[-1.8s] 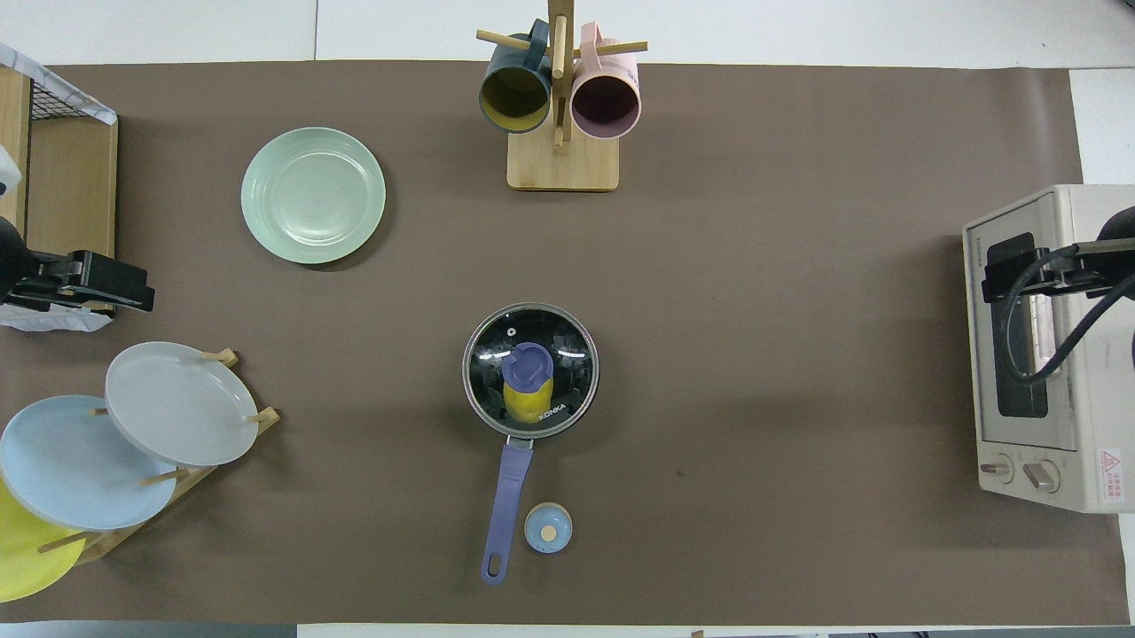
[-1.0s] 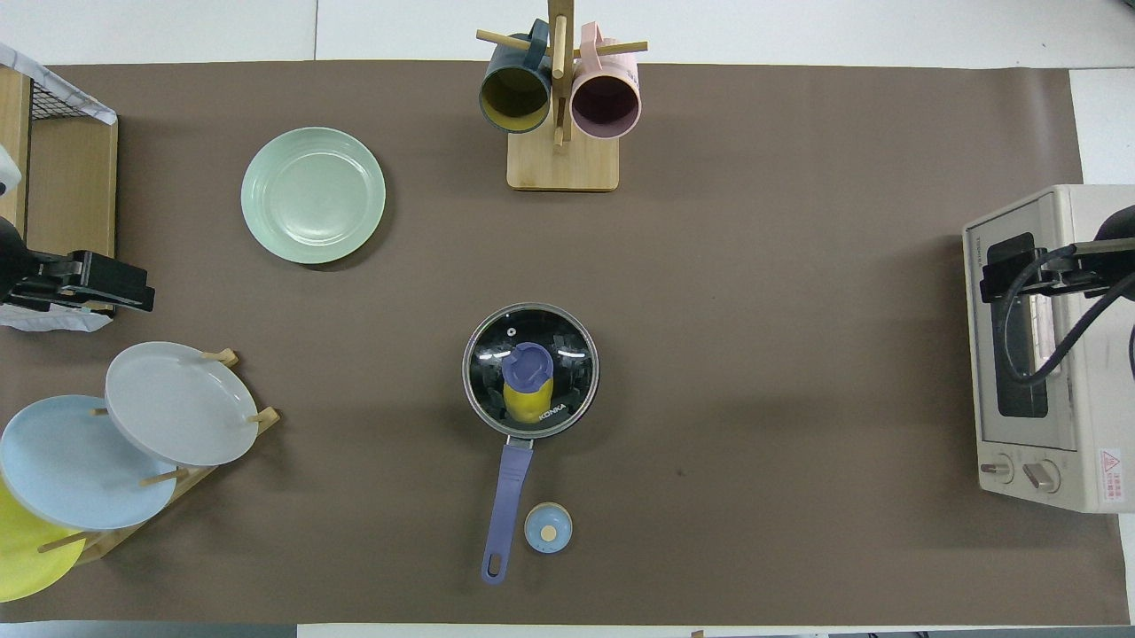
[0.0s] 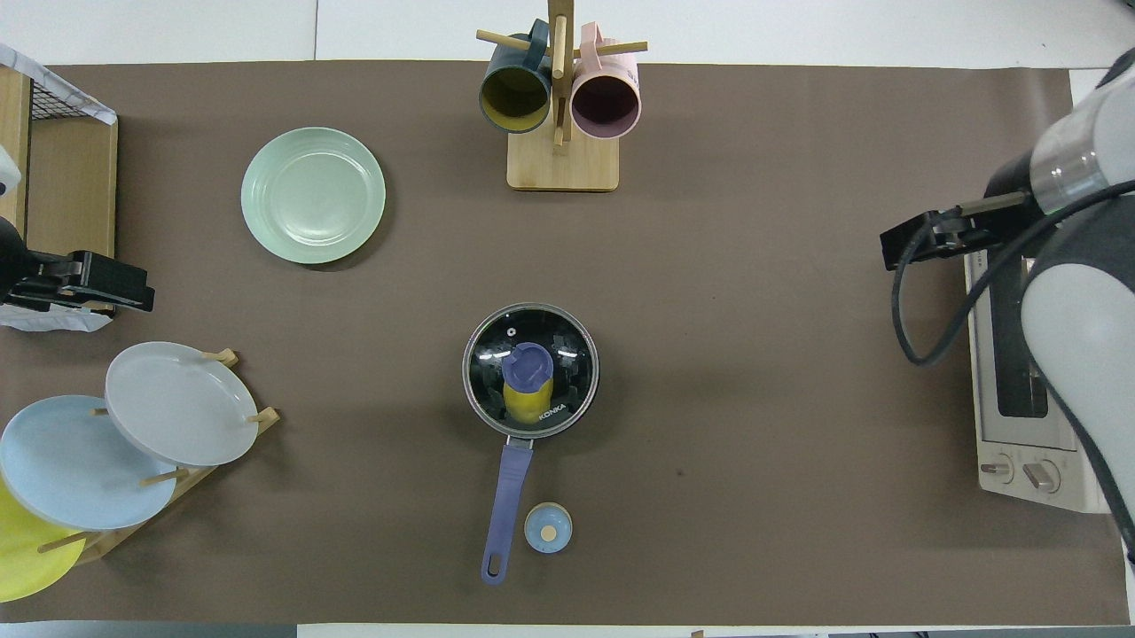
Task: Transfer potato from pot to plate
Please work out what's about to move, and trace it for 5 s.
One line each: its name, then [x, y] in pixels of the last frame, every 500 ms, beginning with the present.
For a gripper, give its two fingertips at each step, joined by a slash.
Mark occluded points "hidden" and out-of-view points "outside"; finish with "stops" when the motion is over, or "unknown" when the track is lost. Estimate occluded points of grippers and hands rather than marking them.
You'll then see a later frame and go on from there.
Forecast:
glass lid with blue knob: [530, 369] [530, 369] [530, 369] hidden hidden [530, 369] [539, 361] [606, 319] [754, 288] [820, 291] [822, 302]
robot's left gripper: [141, 297]/[43, 298] [141, 297]/[43, 298] [141, 297]/[43, 298] [141, 297]/[43, 298] [141, 297]/[43, 298] [141, 297]/[43, 298] [141, 297]/[43, 298] [141, 297]/[43, 298] [150, 299]/[52, 297] [311, 313]/[219, 298] [517, 376]/[442, 363]
robot's right gripper: [984, 242]/[891, 258] [770, 246]/[678, 256] [614, 309]/[532, 316] [565, 355]/[491, 365] [567, 357]/[496, 368] [550, 365]/[496, 375] [548, 364]/[500, 372] [632, 294]/[581, 302] [804, 257]/[757, 268] [856, 284]/[812, 295] [856, 290]/[804, 302]

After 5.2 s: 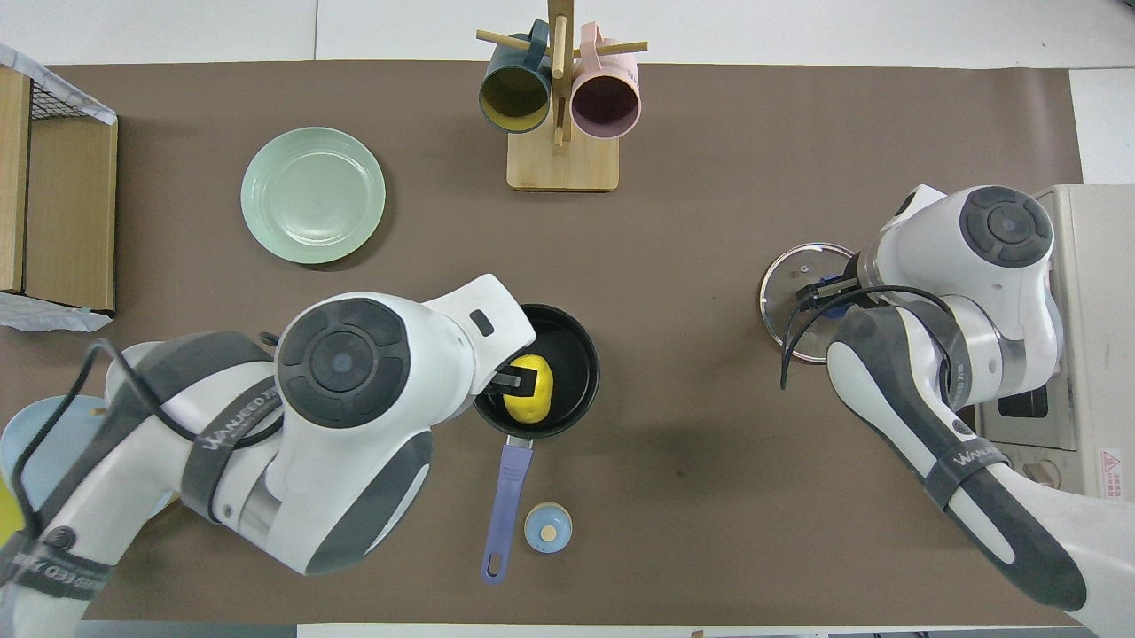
yellow potato: [527, 388] [527, 388] [527, 388] [527, 388] [527, 388] [527, 388] [527, 388] [527, 387] [527, 385] [498, 357] [363, 269]
robot's left gripper: [537, 373]/[467, 361] [553, 372]/[488, 367] [561, 368]/[498, 368] [563, 370]/[500, 370] [559, 362]/[496, 363] [550, 368]/[487, 370] [552, 373]/[488, 374] [556, 382]/[501, 382] [547, 382]/[507, 382] [524, 353]/[479, 356] [373, 242]/[324, 251]
robot's right gripper: [868, 284]/[804, 298] [968, 238]/[884, 252] [1035, 275]/[935, 285] [1041, 282]/[942, 288] [1051, 285]/[952, 289] [1057, 285]/[958, 288] [1081, 287]/[982, 285] stops

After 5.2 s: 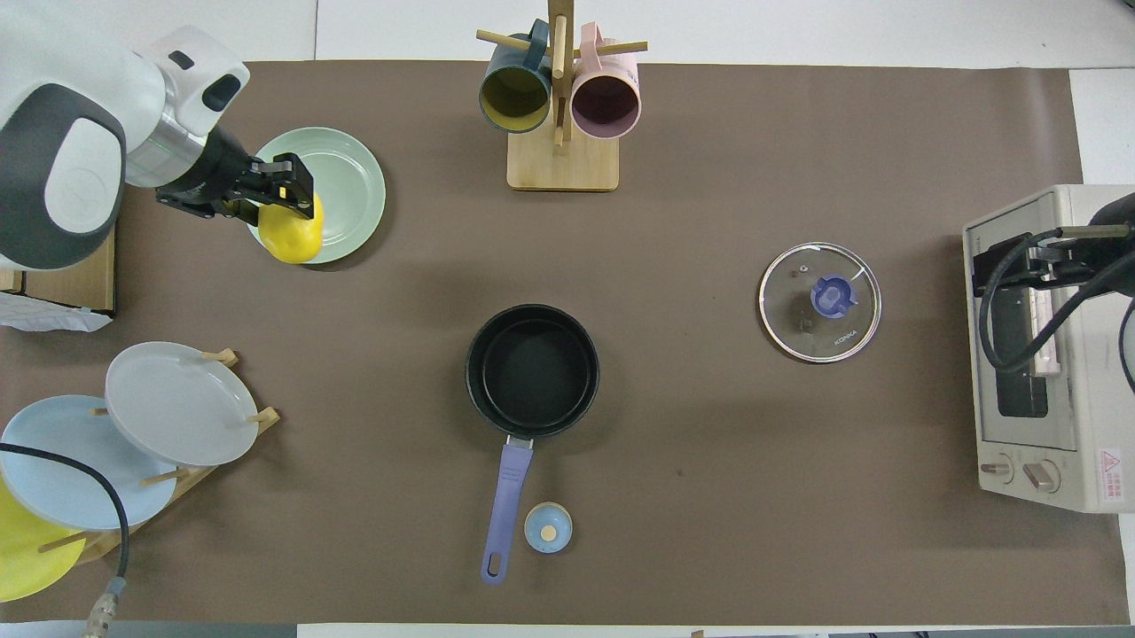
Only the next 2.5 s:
yellow potato: [291, 225] [308, 211] stops
robot's left gripper: [305, 208]/[258, 214] [316, 192]/[278, 198] [323, 197]/[277, 202] [228, 181]/[149, 192] [152, 295]/[56, 308] [166, 290]/[72, 302]

